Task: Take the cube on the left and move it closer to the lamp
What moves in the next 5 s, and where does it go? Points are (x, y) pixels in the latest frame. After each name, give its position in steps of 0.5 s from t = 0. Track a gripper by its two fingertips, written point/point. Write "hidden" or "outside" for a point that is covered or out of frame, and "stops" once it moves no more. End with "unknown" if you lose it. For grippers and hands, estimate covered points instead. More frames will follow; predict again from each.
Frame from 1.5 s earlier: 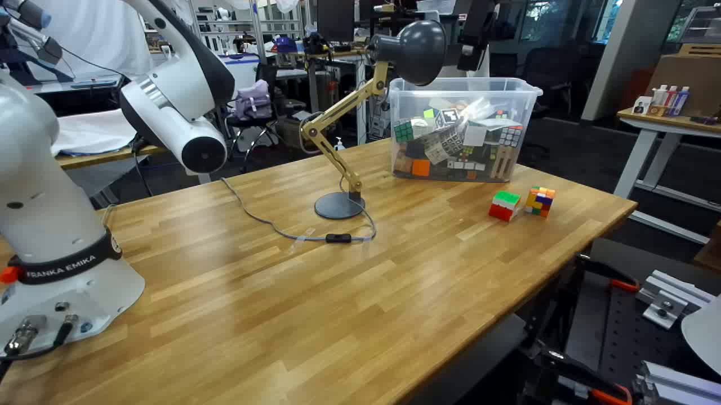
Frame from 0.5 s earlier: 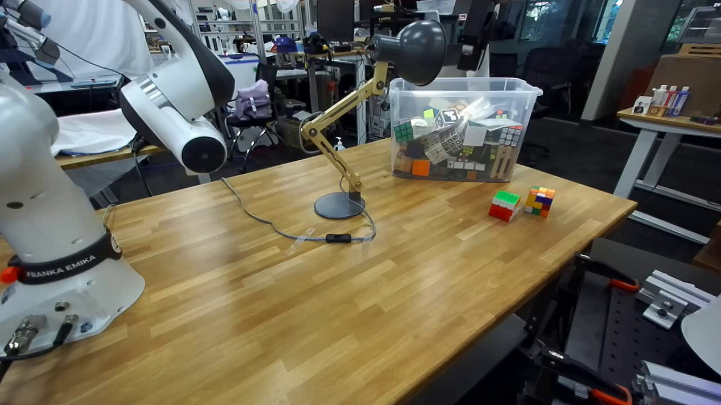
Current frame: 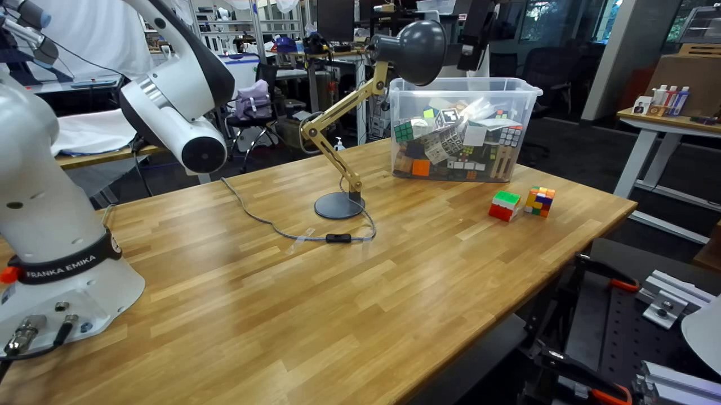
gripper: (470, 69)/(464, 70) (470, 69)/(464, 70) (470, 69)/(464, 70) (482, 66)/(476, 69) (496, 64)/(487, 66) (496, 68)/(487, 69) (509, 106)/(497, 108) (513, 114)/(500, 118) (515, 115)/(503, 121) (531, 150)/(523, 163) (532, 164)/(524, 177)

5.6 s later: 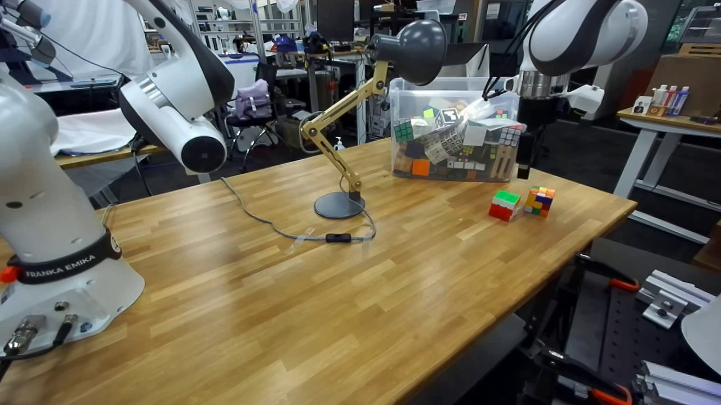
green-topped Rubik's cube: (505, 206) (505, 206) (505, 206) (505, 206) (505, 206) (505, 206) (506, 205) (507, 202) (496, 204) (490, 209) (481, 207)
gripper: (531, 164)/(523, 177) (528, 170)/(519, 184) (519, 185)/(511, 198) (520, 189)/(512, 201) (512, 193)/(504, 205) (510, 200)/(503, 209) (508, 201)/(503, 208) (511, 197)/(506, 206) (500, 199)/(491, 208) (496, 207)/(482, 213) (493, 205)/(477, 211)

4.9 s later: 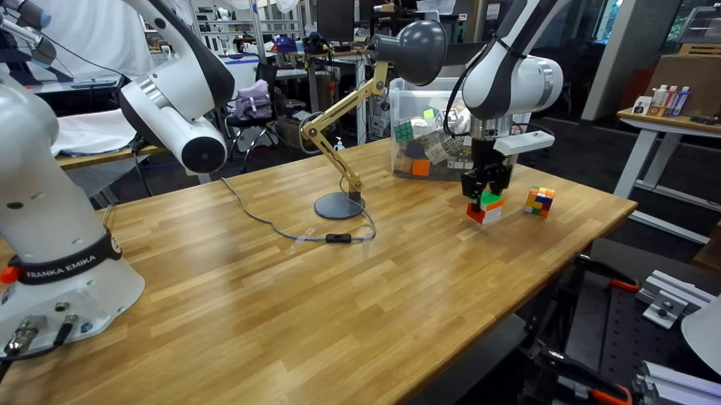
green-topped Rubik's cube: (486, 207) (468, 206) (445, 208) (437, 214) (434, 220) (433, 220) (425, 219) (414, 219) (408, 217) stops
gripper: (493, 205)/(477, 211) (492, 205)/(476, 211) (454, 210)/(434, 208) (447, 220)/(426, 218) (445, 222)/(423, 221) (443, 220)/(422, 221) (434, 221)/(413, 223) (424, 218)/(403, 220) (419, 217)/(398, 219) (424, 220)/(397, 224) (427, 220)/(395, 225)

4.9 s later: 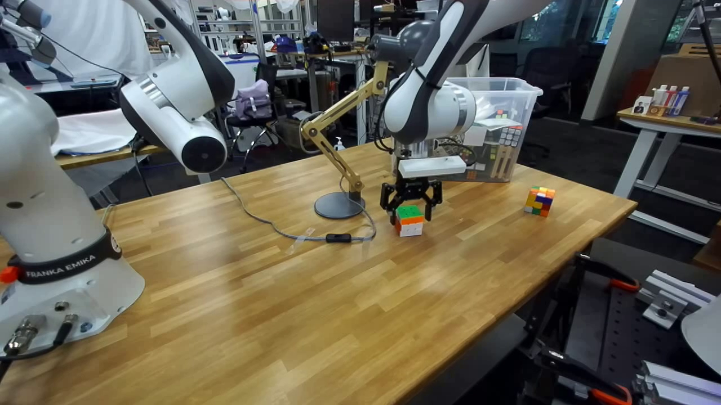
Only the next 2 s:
gripper: (426, 219)/(395, 223) (427, 215)/(395, 220) (454, 210)/(422, 217) (528, 207)/(500, 214) (550, 187)/(527, 189)

